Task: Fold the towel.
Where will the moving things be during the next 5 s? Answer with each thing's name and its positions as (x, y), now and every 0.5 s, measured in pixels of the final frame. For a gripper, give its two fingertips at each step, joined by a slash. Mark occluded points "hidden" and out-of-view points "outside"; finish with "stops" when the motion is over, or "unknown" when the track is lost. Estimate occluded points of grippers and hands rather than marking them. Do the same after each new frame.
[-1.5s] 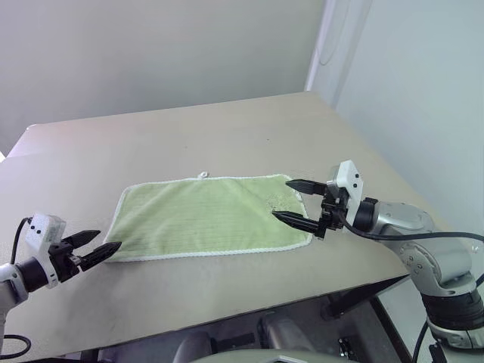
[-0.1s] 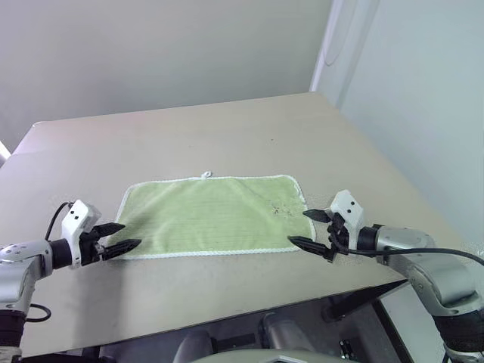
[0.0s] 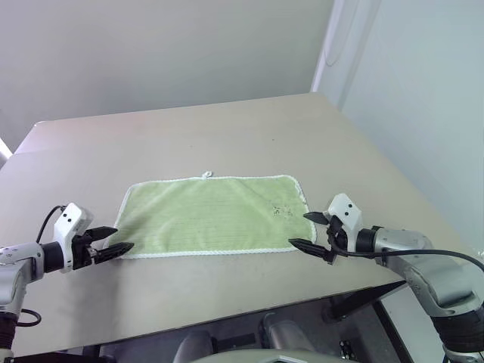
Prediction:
light green towel with white trim: (213, 216) (213, 217) (214, 218) (222, 218) (221, 218) (219, 217) (217, 207) (217, 189) (223, 164) (221, 164) (212, 199)
left gripper: (118, 230)/(135, 244) (113, 234)/(129, 248) (108, 238)/(123, 251) (122, 243)/(129, 248) (124, 237)/(127, 239) (121, 236)/(123, 237) (121, 214)/(123, 217) (122, 175)/(123, 178) (124, 139)/(125, 142) (113, 148)/(115, 151) (95, 198)/(97, 200)
right gripper: (303, 216)/(288, 240) (306, 218)/(291, 243) (309, 221)/(294, 245) (311, 220)/(296, 245) (311, 229)/(298, 255) (305, 237)/(299, 252) (307, 216)/(305, 221) (309, 169)/(307, 174) (317, 133)/(315, 138) (323, 147)/(320, 152) (320, 210)/(318, 217)

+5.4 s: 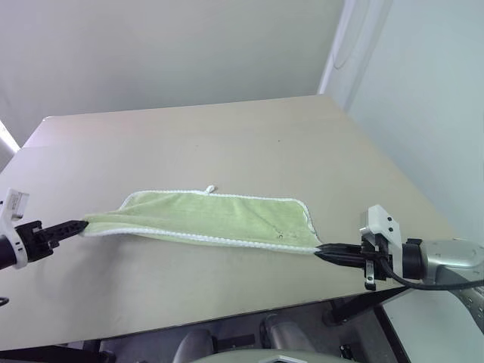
light green towel with white trim: (209, 219) (219, 216) (217, 212) (216, 209) (216, 209) (216, 207) (216, 206) (215, 206) (212, 206) (211, 206) (236, 206)
left gripper: (86, 222)/(88, 224) (111, 196)/(113, 199) (115, 195)/(117, 197) (121, 190)/(123, 193) (120, 184)/(127, 182) (127, 183)/(140, 180) (146, 188)/(164, 197) (166, 188)/(183, 208) (181, 194)/(194, 219) (188, 199)/(201, 225) (187, 197)/(201, 221)
right gripper: (316, 247)/(314, 253) (311, 218)/(308, 223) (306, 201)/(303, 206) (299, 190)/(296, 195) (300, 180)/(287, 191) (304, 179)/(286, 193) (303, 189)/(286, 197) (308, 217)/(296, 213) (304, 232)/(295, 216) (296, 223)/(283, 199) (313, 212)/(309, 204)

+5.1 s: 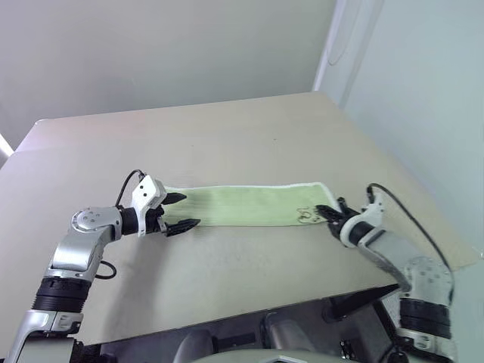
left gripper: (187, 197)/(200, 220) (185, 195)/(199, 218) (183, 194)/(198, 217) (183, 193)/(198, 216) (182, 193)/(197, 215) (159, 186)/(178, 194) (160, 200)/(177, 199) (172, 206)/(186, 197) (187, 208)/(201, 197) (193, 205)/(199, 202) (162, 201)/(173, 197)
right gripper: (318, 210)/(315, 206) (311, 200)/(309, 197) (293, 191)/(289, 190) (270, 184)/(259, 188) (247, 177)/(229, 187) (262, 192)/(244, 206) (259, 195)/(245, 213) (267, 194)/(251, 211) (271, 194)/(255, 210) stops

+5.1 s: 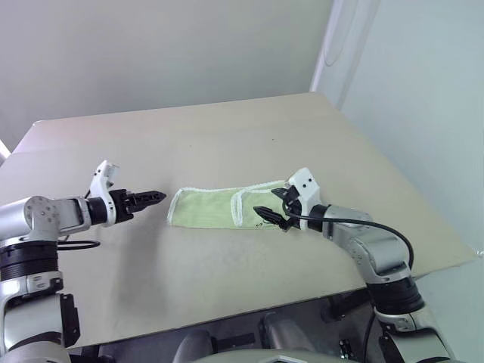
light green towel with white trim: (236, 206) (238, 206) (239, 206) (238, 206) (214, 206) (225, 205) (237, 204) (245, 204) (242, 204) (241, 204) (244, 206)
left gripper: (154, 200)/(166, 195) (163, 203)/(176, 197) (184, 210)/(194, 205) (191, 208)/(194, 208) (161, 203)/(164, 202) (199, 204)/(203, 204) (238, 204)/(241, 206) (262, 205)/(266, 209) (261, 188)/(270, 201) (258, 182)/(270, 203) (272, 192)/(283, 218)
right gripper: (271, 191)/(253, 208) (279, 189)/(260, 205) (283, 189)/(264, 204) (285, 188)/(265, 203) (284, 188)/(264, 203) (287, 189)/(267, 203) (291, 191)/(270, 204) (296, 192)/(275, 205) (298, 194)/(278, 207) (304, 192)/(284, 206) (306, 194)/(285, 208)

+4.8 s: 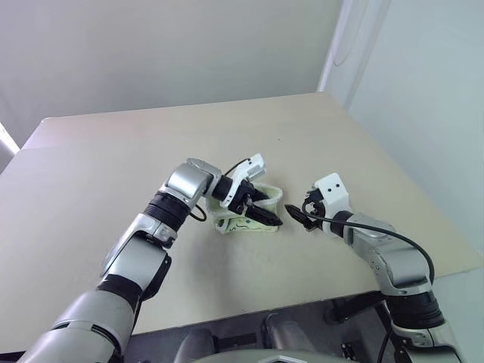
left gripper: (270, 198)/(283, 224) (275, 184)/(284, 209) (275, 189)/(280, 214) (271, 194)/(273, 219) (268, 199)/(265, 224) (248, 148)/(255, 169) (188, 176)/(200, 196) (179, 204)/(193, 221) (181, 208)/(195, 224) stops
right gripper: (306, 192)/(284, 206) (308, 197)/(287, 211) (302, 199)/(283, 216) (299, 204)/(280, 222) (295, 209)/(278, 229) (280, 191)/(262, 214) (248, 190)/(235, 218) (232, 194)/(226, 216) (227, 201)/(226, 206) (221, 202)/(219, 220) (215, 204)/(213, 219)

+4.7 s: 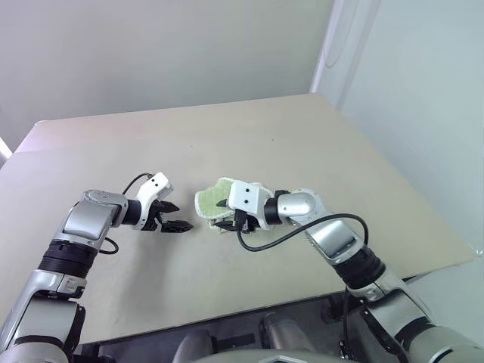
right gripper: (216, 204)/(214, 224) (215, 203)/(212, 216) (215, 205)/(213, 212) (223, 217)/(221, 223) (222, 215)/(219, 228) (219, 209)/(215, 232) (215, 207)/(213, 225) (215, 209)/(213, 220) (214, 210)/(213, 216) (226, 198)/(224, 203) (242, 194)/(240, 196)

